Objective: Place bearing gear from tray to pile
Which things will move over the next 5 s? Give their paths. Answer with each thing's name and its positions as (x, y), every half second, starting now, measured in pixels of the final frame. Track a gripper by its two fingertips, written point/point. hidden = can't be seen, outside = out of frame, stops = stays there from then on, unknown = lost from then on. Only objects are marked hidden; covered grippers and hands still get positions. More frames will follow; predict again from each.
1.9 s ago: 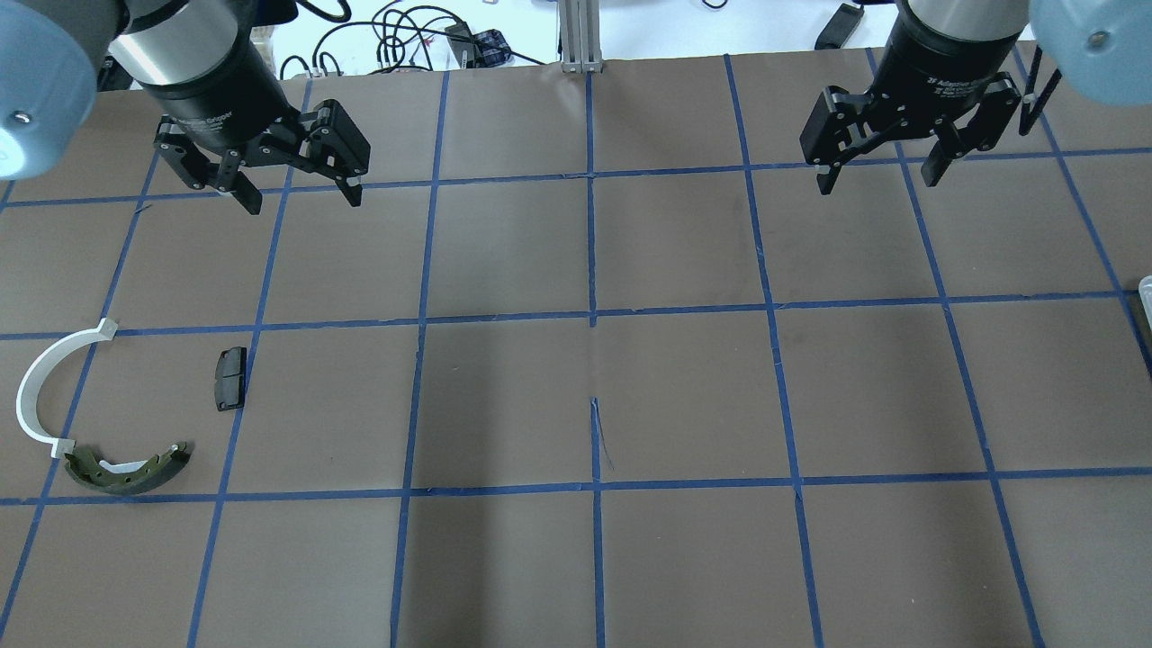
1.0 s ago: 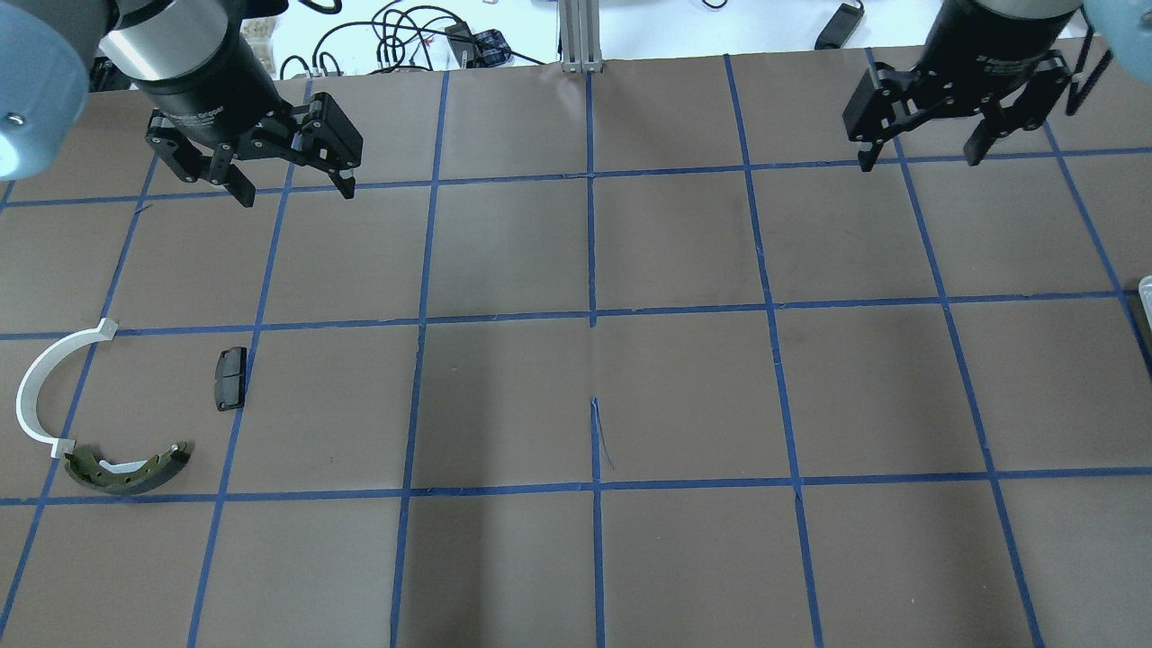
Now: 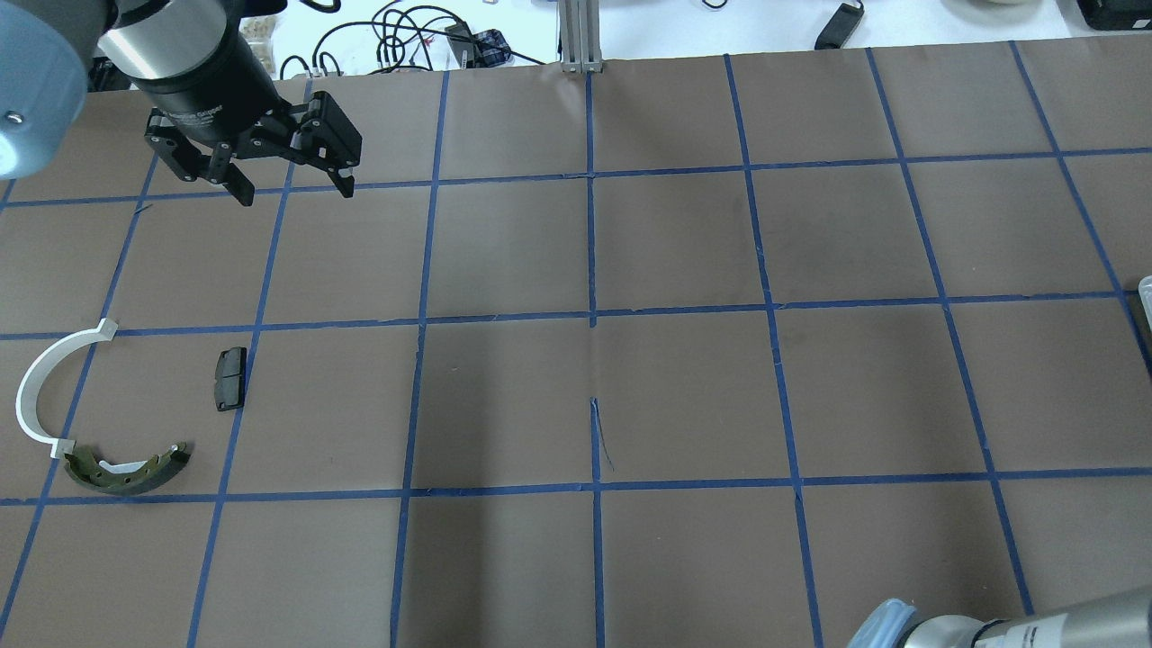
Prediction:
small black bearing gear: hidden hidden hidden hidden hidden hidden hidden (1024, 277) (906, 277) (776, 290) (651, 316)
robot's right gripper: outside outside outside outside outside outside outside (1007, 275)/(1028, 274) (776, 273)/(796, 277) (628, 301)/(646, 305) (594, 318)/(618, 323)

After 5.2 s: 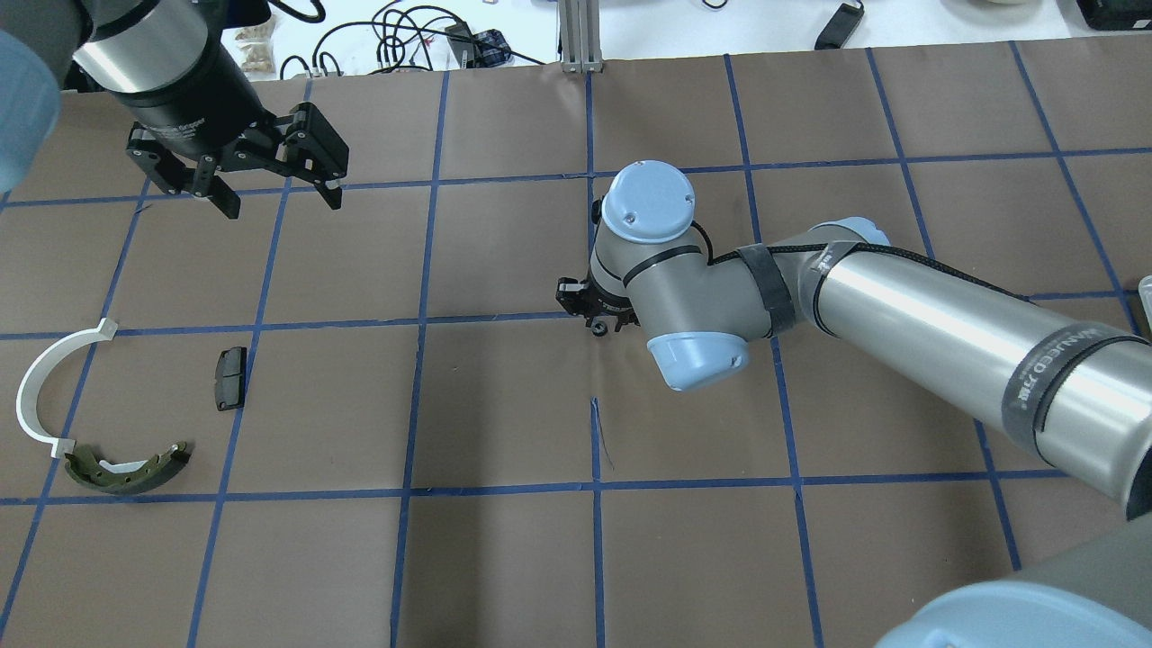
small black bearing gear: (598, 328) (596, 331) (596, 331) (596, 331) (596, 331) (595, 330) (594, 324) (592, 319) (460, 329) (308, 341) (174, 353)
robot's left gripper: (244, 210)/(337, 201) (274, 200)/(360, 191) (413, 208)/(488, 198) (532, 265)/(600, 260) (566, 308)/(629, 305) (574, 323)/(628, 321) (585, 332)/(617, 331) (588, 323)/(605, 323) (468, 293)/(485, 294) (275, 309)/(291, 312) (158, 349)/(172, 354)
robot's right gripper: (591, 305)/(631, 312) (681, 223)/(754, 230) (927, 220)/(1008, 200) (1148, 257)/outside outside outside outside outside outside outside (994, 253)/(1007, 245)

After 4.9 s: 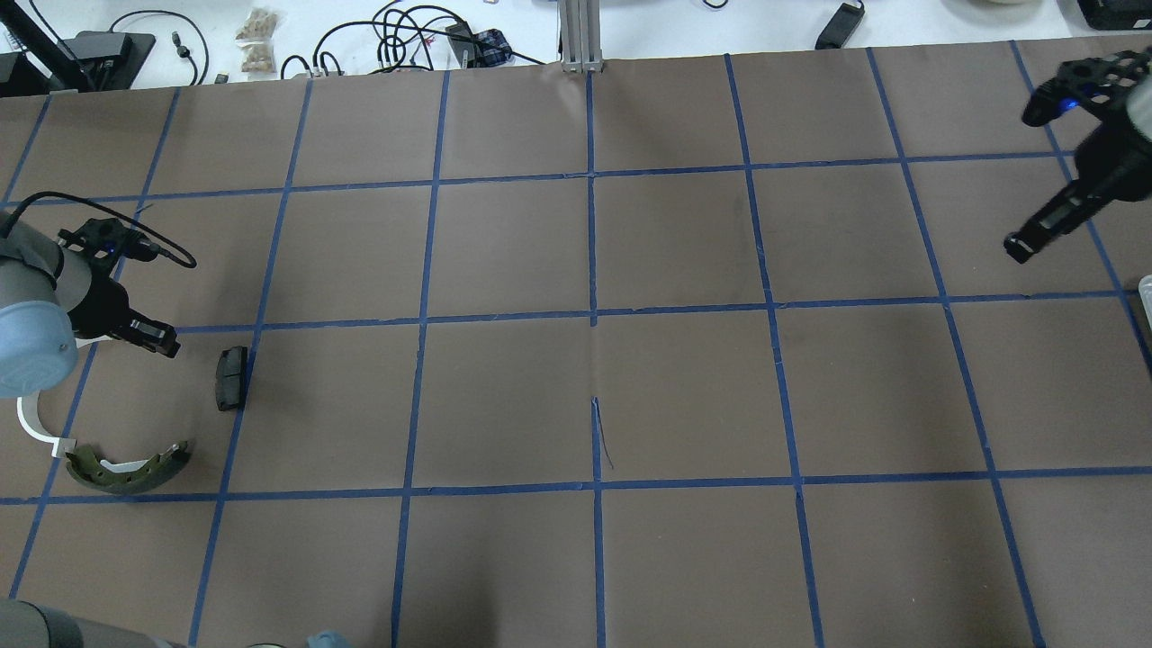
small black bearing gear: (1019, 252) (817, 252) (657, 283) (597, 320) (592, 326) (592, 326) (592, 326) (592, 326) (590, 324) (584, 324) (477, 319)
robot's left gripper: (161, 346)/(176, 350) (163, 360)/(188, 367) (158, 319)/(207, 329) (253, 296)/(314, 299) (367, 312)/(433, 304) (496, 331)/(561, 316) (543, 330)/(607, 321) (555, 316)/(614, 309) (570, 323)/(598, 319) (575, 322)/(593, 320) (528, 297)/(544, 296)
robot's right gripper: (1019, 256)/(1032, 247) (811, 252)/(828, 250) (627, 289)/(643, 290) (594, 314)/(613, 314) (648, 227)/(717, 231) (784, 183)/(875, 186) (800, 181)/(897, 184) stops

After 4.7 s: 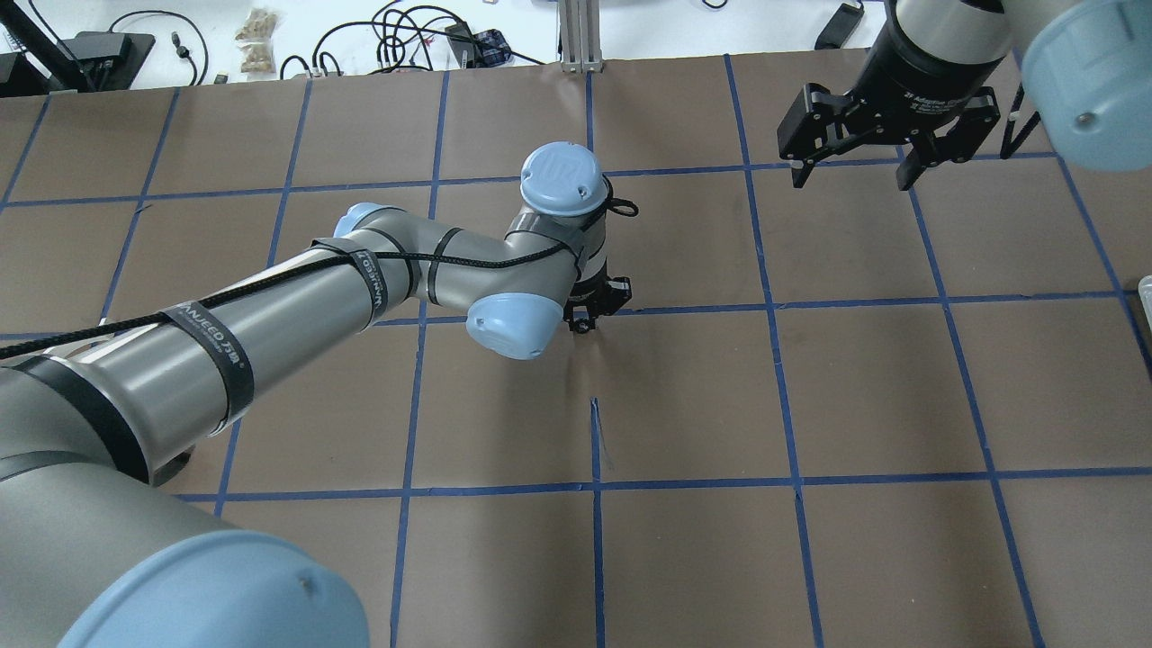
small black bearing gear: (581, 324) (425, 317) (268, 310) (150, 313) (149, 341) (155, 346) (162, 349) stops
robot's left gripper: (573, 323)/(589, 321) (466, 275)/(483, 274) (263, 269)/(279, 272) (126, 311)/(140, 315) (142, 337)/(155, 341) (148, 343)/(161, 347) (156, 348)/(169, 351) (143, 342)/(177, 350) (162, 307)/(202, 316) (247, 241)/(304, 246) (293, 218)/(377, 219)

